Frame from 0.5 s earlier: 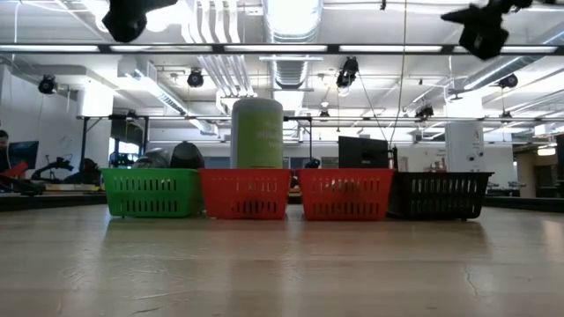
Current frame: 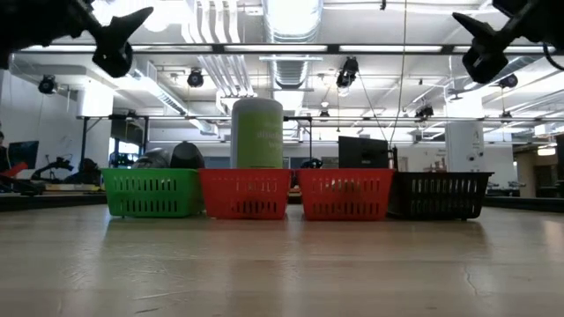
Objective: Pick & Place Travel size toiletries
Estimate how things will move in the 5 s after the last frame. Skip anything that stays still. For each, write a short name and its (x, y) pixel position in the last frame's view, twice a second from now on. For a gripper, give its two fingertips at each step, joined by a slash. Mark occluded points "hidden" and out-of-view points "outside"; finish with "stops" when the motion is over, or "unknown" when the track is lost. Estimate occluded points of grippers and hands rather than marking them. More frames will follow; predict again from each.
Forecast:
robot's left gripper: (154, 5)/outside (144, 46)/(118, 2) (144, 50)/(118, 7) (127, 62)/(86, 26) (135, 73)/(99, 56) (142, 86)/(118, 72) stops
robot's right gripper: outside/(452, 16) (492, 20)/(459, 73) (490, 42)/(460, 100) (490, 44)/(460, 101) (488, 48)/(460, 103) (488, 46)/(459, 104) (486, 50)/(461, 101) (485, 53)/(461, 99) (485, 27)/(454, 79) (480, 31)/(447, 83) (456, 48)/(439, 92)

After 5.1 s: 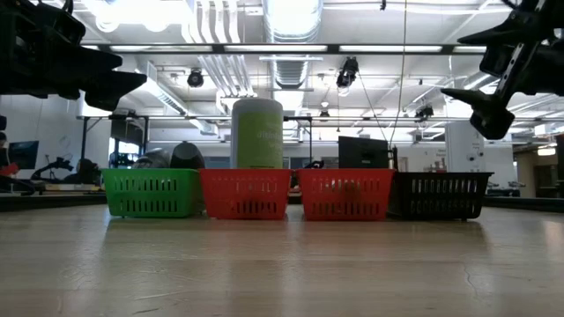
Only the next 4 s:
robot's right gripper: (457, 46)/(441, 92) (455, 48)/(443, 91) (455, 50)/(443, 88) (450, 51)/(436, 76) (458, 68)/(437, 87) (461, 69)/(435, 85) (462, 65)/(434, 90) (460, 67)/(436, 89) (458, 68)/(437, 87)

